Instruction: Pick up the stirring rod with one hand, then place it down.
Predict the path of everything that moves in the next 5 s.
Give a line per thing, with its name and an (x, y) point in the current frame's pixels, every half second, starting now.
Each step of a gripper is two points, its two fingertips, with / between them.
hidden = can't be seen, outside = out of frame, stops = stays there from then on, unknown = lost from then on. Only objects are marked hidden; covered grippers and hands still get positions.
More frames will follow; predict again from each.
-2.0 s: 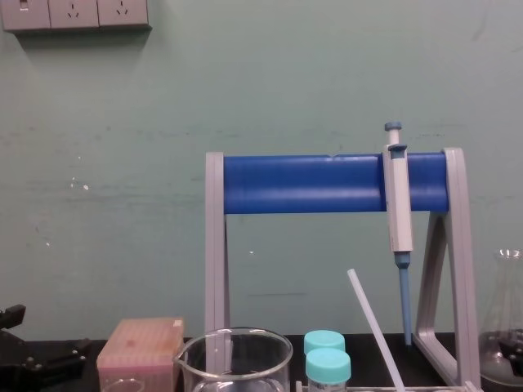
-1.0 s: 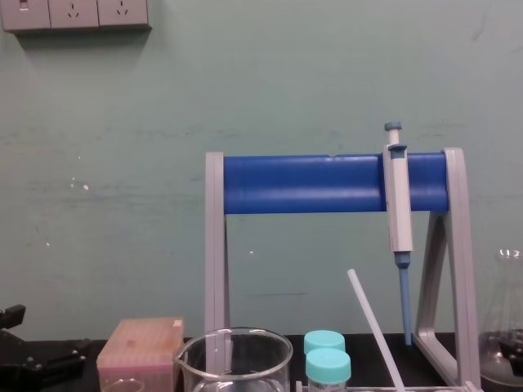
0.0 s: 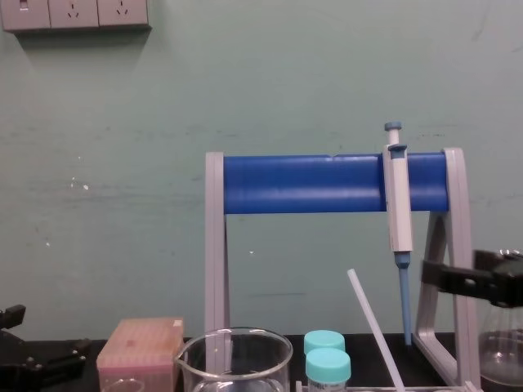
white plastic stirring rod: (394, 373) (394, 373) (394, 373) (394, 373) (394, 373) (396, 372) (390, 360) (396, 337) (412, 248) (432, 141) (433, 143)
right gripper: (428, 273)/(480, 261) (388, 295)/(438, 280) (349, 317)/(397, 299) (334, 325)/(379, 307) (344, 320)/(374, 309) (355, 317)/(368, 311) (355, 302)/(363, 299) (362, 277)/(371, 273) (394, 177)/(403, 176) (422, 69)/(431, 71) (422, 70)/(431, 72)

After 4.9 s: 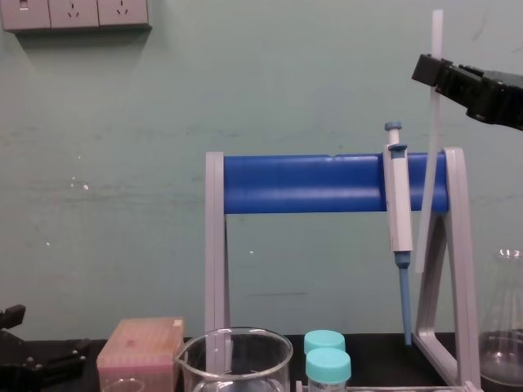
white plastic stirring rod: (433, 141) (430, 149) (429, 154) (428, 158) (426, 160) (423, 164) (422, 170) (419, 173) (414, 221) (408, 269) (403, 311)
right gripper: (422, 69)/(431, 70) (419, 77)/(428, 78) (417, 83)/(426, 84) (416, 86)/(425, 87) (414, 89)/(423, 89) (411, 93)/(420, 94) (409, 99)/(418, 100) (406, 102)/(415, 103) (397, 153)/(406, 152) (387, 203)/(397, 202) (379, 248)/(389, 247)

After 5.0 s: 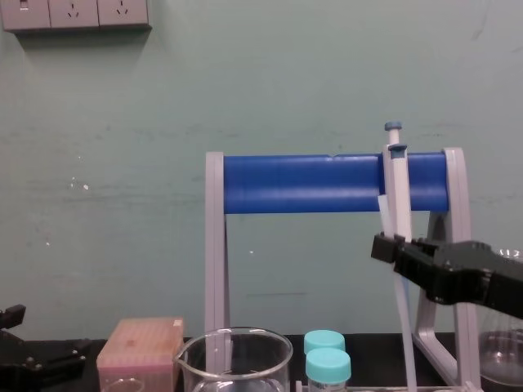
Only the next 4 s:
white plastic stirring rod: (403, 311) (400, 331) (397, 346) (395, 354) (387, 367) (384, 373) stops
right gripper: (379, 248)/(389, 247) (375, 269)/(384, 267) (371, 285)/(380, 282) (367, 294)/(377, 291) (359, 300)/(374, 292) (348, 303)/(380, 287) (450, 300)/(455, 287) (508, 325)/(504, 312) (516, 329)/(510, 317)

